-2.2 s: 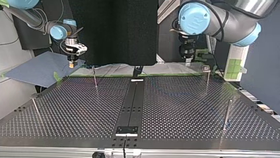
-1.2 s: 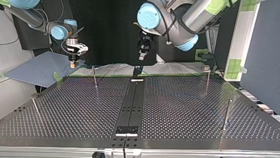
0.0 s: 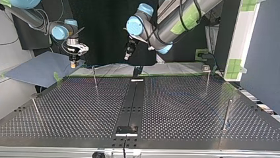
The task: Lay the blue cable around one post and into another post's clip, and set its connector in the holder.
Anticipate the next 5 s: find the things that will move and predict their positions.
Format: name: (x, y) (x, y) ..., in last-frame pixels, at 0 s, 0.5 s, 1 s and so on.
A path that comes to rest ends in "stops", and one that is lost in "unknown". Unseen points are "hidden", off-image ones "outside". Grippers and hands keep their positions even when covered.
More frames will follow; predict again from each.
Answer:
robot's left gripper: (127, 56) (127, 54) (129, 55) (130, 56) (130, 57) (129, 60) (132, 62) (131, 66) (131, 68) stops

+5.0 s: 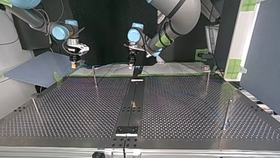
blue cable: (168, 93) (168, 93) (168, 93) (168, 93) (168, 92) (168, 92) (168, 92) (166, 90) (164, 88) (162, 87) (160, 87)
robot's left gripper: (130, 68) (130, 68) (130, 68) (130, 68) (129, 68) (129, 68) (128, 68) (124, 66) (119, 63) (112, 61) (110, 62)
robot's right gripper: (75, 65) (74, 66) (74, 66) (74, 65) (73, 65) (73, 65) (73, 65) (72, 65) (64, 63) (59, 64) (58, 66)

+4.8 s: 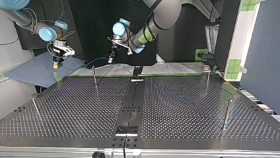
robot's left gripper: (109, 62) (111, 63) (114, 65) (118, 69) (115, 66) (109, 60) (108, 61) (112, 64) (114, 67) (115, 68) (117, 71)
robot's right gripper: (58, 65) (60, 66) (62, 65) stops

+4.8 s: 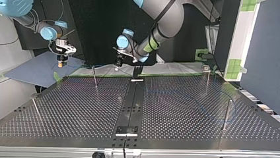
robot's left gripper: (116, 70) (117, 72) (115, 74) (116, 75) (116, 75) (114, 74) (111, 69) (113, 63) (106, 61) (102, 59) (103, 61)

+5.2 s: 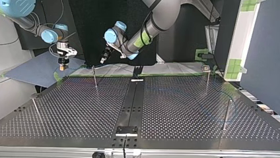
robot's left gripper: (103, 61) (103, 61) (104, 61) (104, 62) (105, 65) (103, 64) (104, 65) (106, 66) (120, 74) (134, 77) (144, 70)
robot's right gripper: (64, 68) (64, 68) (64, 68) (64, 68) (65, 68) (66, 68) (67, 68) (67, 68) (68, 68) stops

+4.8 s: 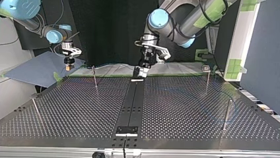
robot's left gripper: (142, 75) (145, 63) (149, 53) (155, 44) (158, 38) (156, 40) stops
robot's right gripper: (70, 68) (70, 68) (71, 68) (72, 68) (72, 69) (72, 69) (68, 70) (66, 72) (66, 77) (64, 81) (52, 81)

